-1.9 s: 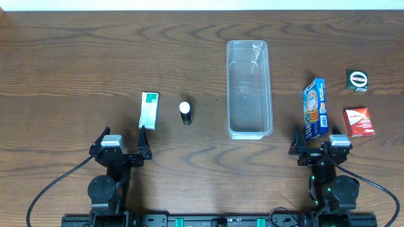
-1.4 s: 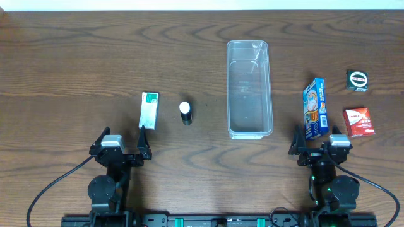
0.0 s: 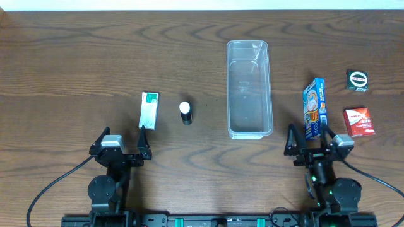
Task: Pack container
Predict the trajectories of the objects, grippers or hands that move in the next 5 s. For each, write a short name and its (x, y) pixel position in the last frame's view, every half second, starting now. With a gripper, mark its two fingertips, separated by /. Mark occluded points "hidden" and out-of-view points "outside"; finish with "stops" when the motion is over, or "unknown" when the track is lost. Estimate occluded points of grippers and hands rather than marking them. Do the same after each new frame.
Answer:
blue KoolFever box: (315, 109) (315, 109) (315, 109) (315, 109) (315, 109) (316, 109) (317, 108) (318, 107) (304, 83) (276, 50) (258, 56)
robot's right gripper: (292, 125)/(320, 123) (295, 124)/(329, 109) (318, 87)/(356, 89) (316, 90)/(351, 93) (308, 104)/(340, 106) (307, 110)/(331, 111) (315, 110)/(323, 110) (318, 110)/(320, 110) (312, 73)/(314, 73) (279, 51)/(281, 51) (259, 57)/(261, 58)

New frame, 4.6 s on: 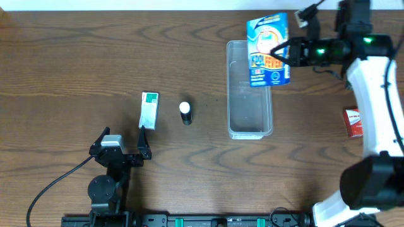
blue KoolFever box: (268, 50) (255, 58) (240, 71) (237, 74) (239, 74) (245, 78) (246, 81) stops
robot's right gripper: (271, 52)/(273, 52) (257, 59)/(259, 60) (243, 61)/(254, 65) (244, 62)/(251, 65) (230, 75)/(230, 75) (241, 80)/(241, 80) (252, 78)/(256, 78) (303, 70)/(336, 68) (341, 92)/(375, 98) (346, 104)/(379, 108) (345, 125)/(375, 125)

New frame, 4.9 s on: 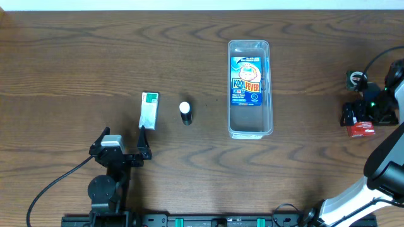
red medicine box: (359, 122) (359, 122) (359, 122) (359, 122) (359, 122) (358, 122) (360, 108) (342, 94) (293, 80) (245, 66) (244, 67)
robot's right gripper: (343, 124)/(373, 124) (356, 123)/(387, 120) (347, 125)/(375, 121) (345, 124)/(373, 120) (343, 127)/(370, 123) (343, 128)/(365, 125) (349, 121)/(368, 121) (332, 71)/(351, 72) (269, 46)/(291, 46) (246, 56)/(267, 57) (242, 51)/(265, 54)

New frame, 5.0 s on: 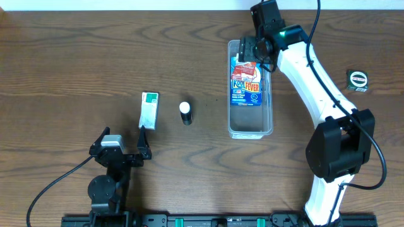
small dark green box with round logo: (357, 81) (357, 81) (357, 81) (357, 81) (357, 81) (357, 81) (357, 81) (357, 81) (359, 80) (357, 73) (333, 65)
robot's right gripper: (242, 51)/(265, 54) (251, 47)/(275, 51) (347, 59)/(374, 66) (345, 75)/(373, 79) (347, 76)/(374, 80) (345, 75)/(371, 79) (343, 81)/(369, 84) (347, 82)/(370, 85) (351, 82)/(368, 84) (346, 77)/(362, 80) (322, 40)/(340, 42)

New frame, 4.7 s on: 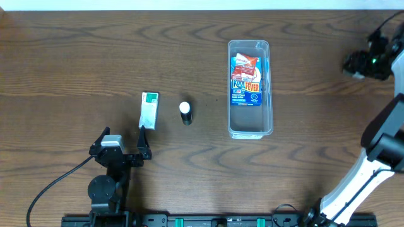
small dark green box with round logo: (355, 67) (319, 64) (283, 60) (247, 56) stops
robot's right gripper: (346, 62)/(362, 66) (288, 38)/(306, 38) (241, 51)/(261, 51) (242, 60)/(261, 63) (233, 60)/(253, 62) (234, 62)/(255, 64) (239, 63)/(260, 65) (239, 50)/(268, 52) (340, 43)/(375, 56) (355, 75)/(384, 95) (352, 79)/(381, 99)

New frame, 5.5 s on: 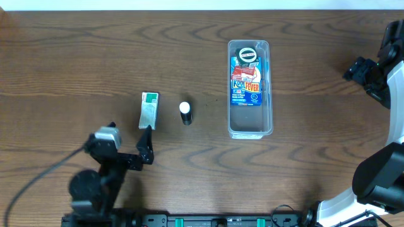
white and green box: (149, 111) (149, 111) (149, 111) (149, 111) (149, 111) (149, 111) (149, 111) (149, 111) (148, 111) (148, 111) (144, 95)
robot's left gripper: (113, 122)/(148, 128) (109, 104)/(144, 104) (124, 108)/(155, 106) (130, 106)/(159, 105) (133, 108)/(161, 106) (138, 111)/(165, 111) (138, 111)/(165, 111) (139, 111)/(164, 110) (143, 111)/(159, 111) (144, 111)/(156, 111) (140, 90)/(153, 90)

